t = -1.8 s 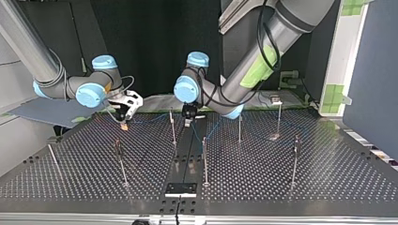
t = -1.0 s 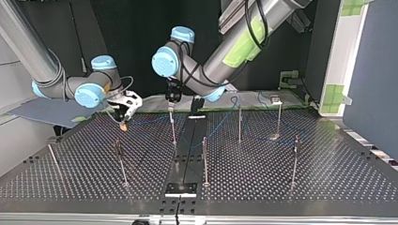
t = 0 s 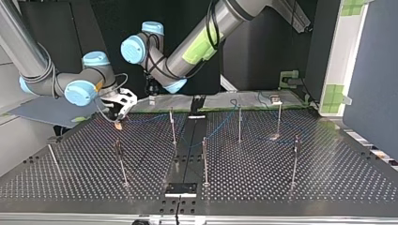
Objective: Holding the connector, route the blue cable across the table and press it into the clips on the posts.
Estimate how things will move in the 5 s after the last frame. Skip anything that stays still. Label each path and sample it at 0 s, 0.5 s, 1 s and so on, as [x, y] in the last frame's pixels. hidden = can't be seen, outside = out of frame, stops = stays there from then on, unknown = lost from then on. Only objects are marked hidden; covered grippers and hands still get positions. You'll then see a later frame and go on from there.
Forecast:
blue cable with connector: [218, 127] [218, 127] [218, 127] [218, 127] [218, 127] [218, 128] [217, 132] [216, 134] stops
robot's left gripper: [153, 100] [151, 114] [155, 116] [160, 123] [159, 122] [157, 122] [154, 129] [145, 136] [143, 137] [139, 142] [138, 156]
robot's right gripper: [123, 122] [125, 121] [126, 122] [125, 122] [125, 122] [124, 124] [114, 135] [103, 141] [99, 142] [94, 145] [94, 148]

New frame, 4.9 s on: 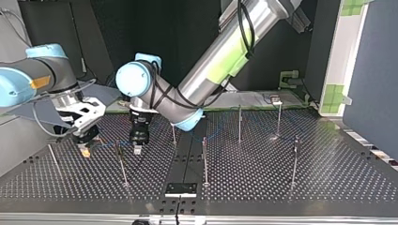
robot's left gripper: [138, 153] [140, 154] [145, 149] [144, 145] [133, 136] [143, 119] [156, 121] [153, 115] [165, 111] [175, 104] [183, 95]
robot's right gripper: [94, 147] [87, 151] [86, 151] [86, 151] [86, 151] [86, 151] [87, 151] stops

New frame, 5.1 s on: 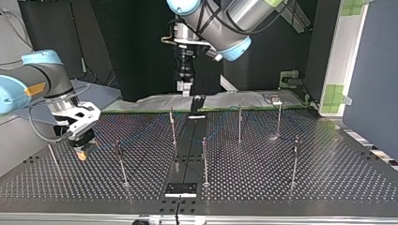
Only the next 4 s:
robot's left gripper: [183, 93] [190, 83] [196, 75] [202, 67] [209, 58] stops

